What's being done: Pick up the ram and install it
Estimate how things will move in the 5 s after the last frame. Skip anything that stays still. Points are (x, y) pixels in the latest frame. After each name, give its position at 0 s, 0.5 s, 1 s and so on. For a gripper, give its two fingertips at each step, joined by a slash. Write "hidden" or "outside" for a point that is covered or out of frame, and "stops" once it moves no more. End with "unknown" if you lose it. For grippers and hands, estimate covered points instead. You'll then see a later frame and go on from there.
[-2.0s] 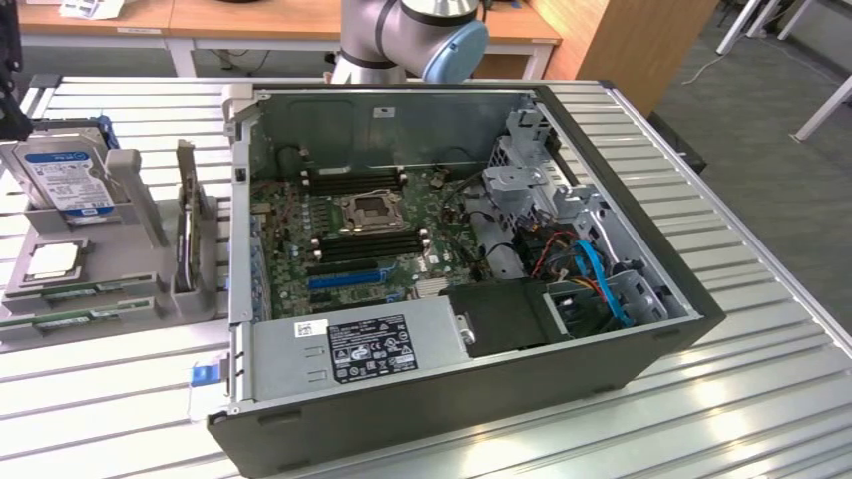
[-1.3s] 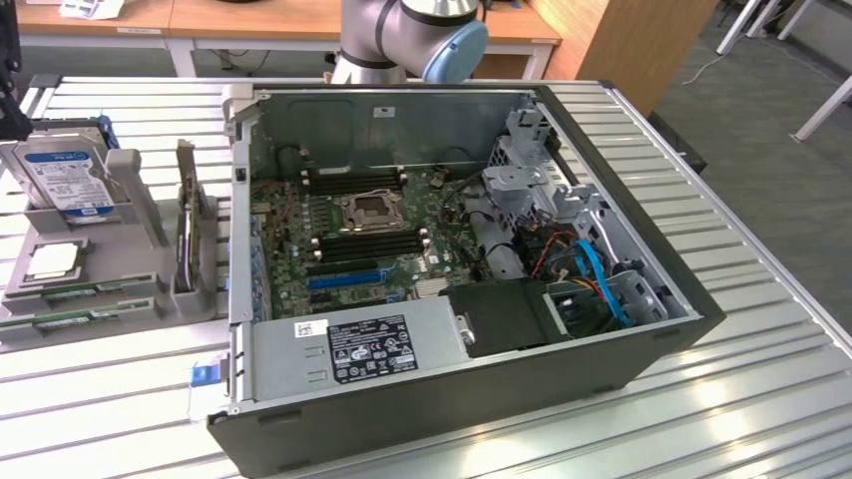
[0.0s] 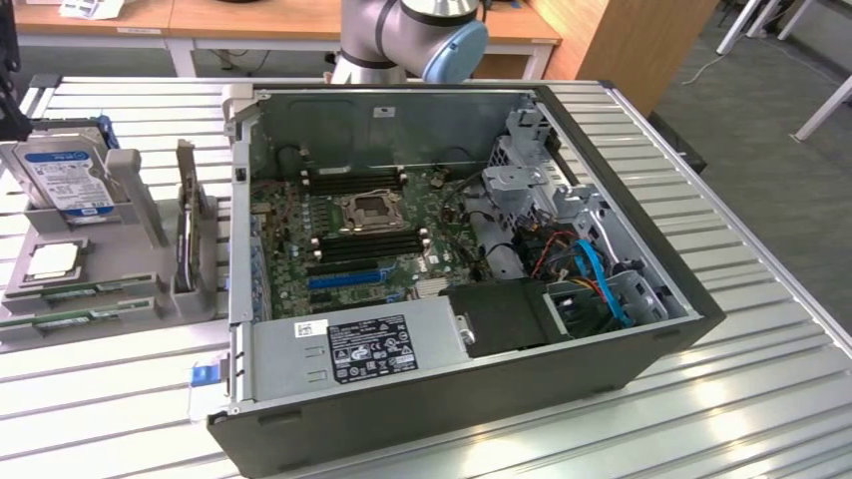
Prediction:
black robot gripper: (11, 140)/(21, 130) (11, 141)/(21, 131) (11, 142)/(22, 132) (11, 142)/(23, 132) (9, 146)/(24, 130) (9, 149)/(25, 130) (11, 150)/(27, 132) (15, 157)/(31, 138) (19, 164)/(35, 145) (24, 170)/(39, 150) (26, 174)/(42, 155)

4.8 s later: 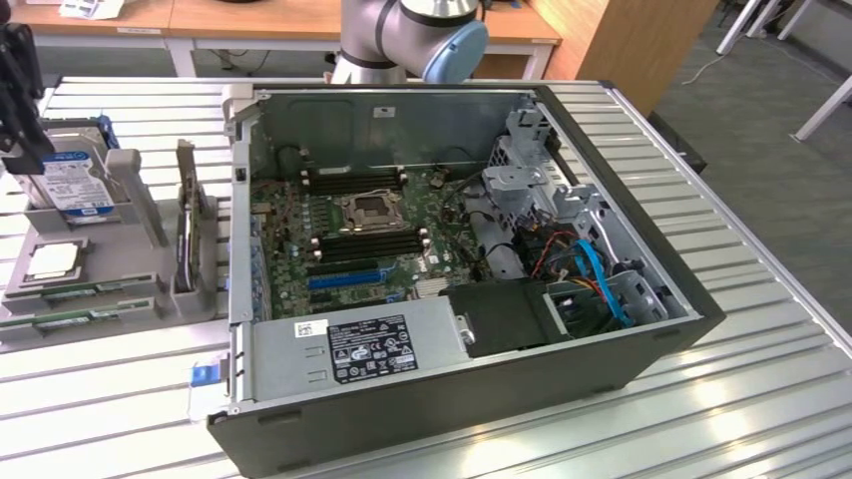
black robot gripper: (25, 173)/(41, 153) (28, 176)/(43, 157) (30, 179)/(45, 161) (32, 182)/(47, 164) (34, 186)/(48, 167) (37, 189)/(50, 171) (40, 193)/(53, 174) (43, 197)/(55, 178) stops

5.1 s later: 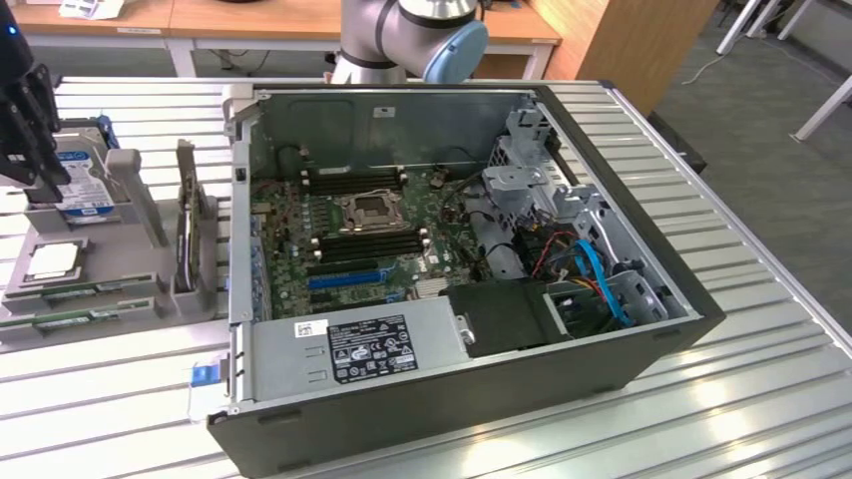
black robot gripper: (45, 201)/(57, 182) (45, 202)/(56, 183) (45, 203)/(55, 185) (43, 206)/(53, 187) (41, 209)/(52, 189) (39, 211)/(50, 192) (37, 214)/(48, 194) (36, 216)/(47, 196) (35, 218)/(46, 198) stops

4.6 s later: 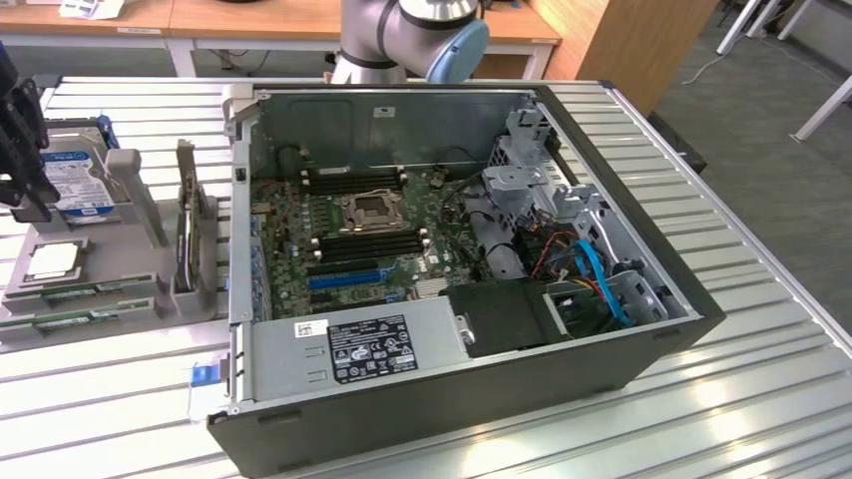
black robot gripper: (33, 221)/(45, 201) (35, 224)/(47, 204) (37, 228)/(49, 207) (40, 231)/(51, 210) (42, 234)/(53, 213) (44, 237)/(54, 216) (46, 239)/(55, 218) (48, 243)/(58, 221) (50, 244)/(59, 224) (52, 247)/(61, 227) (54, 250)/(62, 230)

